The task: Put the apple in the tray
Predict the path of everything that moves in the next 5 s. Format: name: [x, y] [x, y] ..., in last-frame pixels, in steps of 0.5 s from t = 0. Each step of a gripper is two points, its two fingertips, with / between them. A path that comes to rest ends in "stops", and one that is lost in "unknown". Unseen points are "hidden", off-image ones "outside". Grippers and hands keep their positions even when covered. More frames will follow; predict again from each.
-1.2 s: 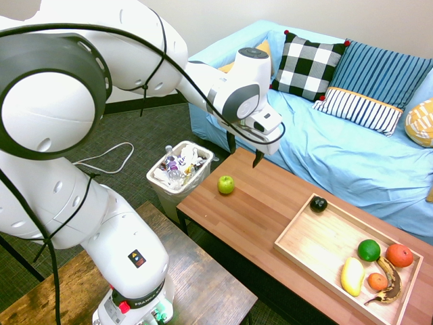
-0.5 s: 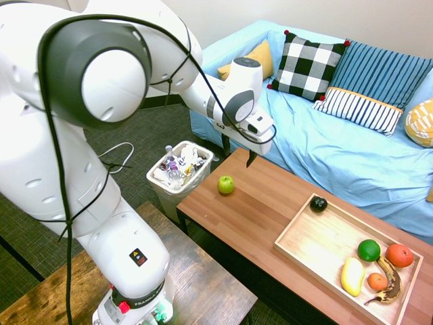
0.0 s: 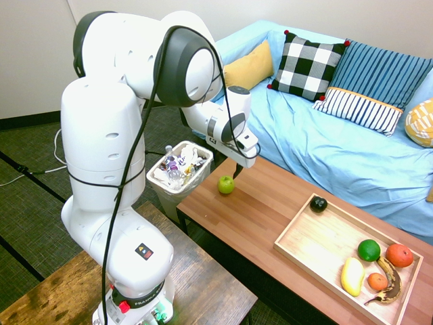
green apple: [226, 185] [226, 185] [226, 185] [233, 181] [246, 174] [273, 184] [310, 204] [327, 224] [330, 237] stops
gripper: [215, 171]/[200, 161] [212, 182]/[198, 173] [214, 186]/[200, 178] [215, 184]/[203, 176] [229, 170]/[218, 163] [268, 186]/[256, 175] [293, 203]/[281, 191] [308, 223]/[297, 210] [312, 233]/[301, 220] [311, 233]/[300, 220] [315, 232]/[300, 215]

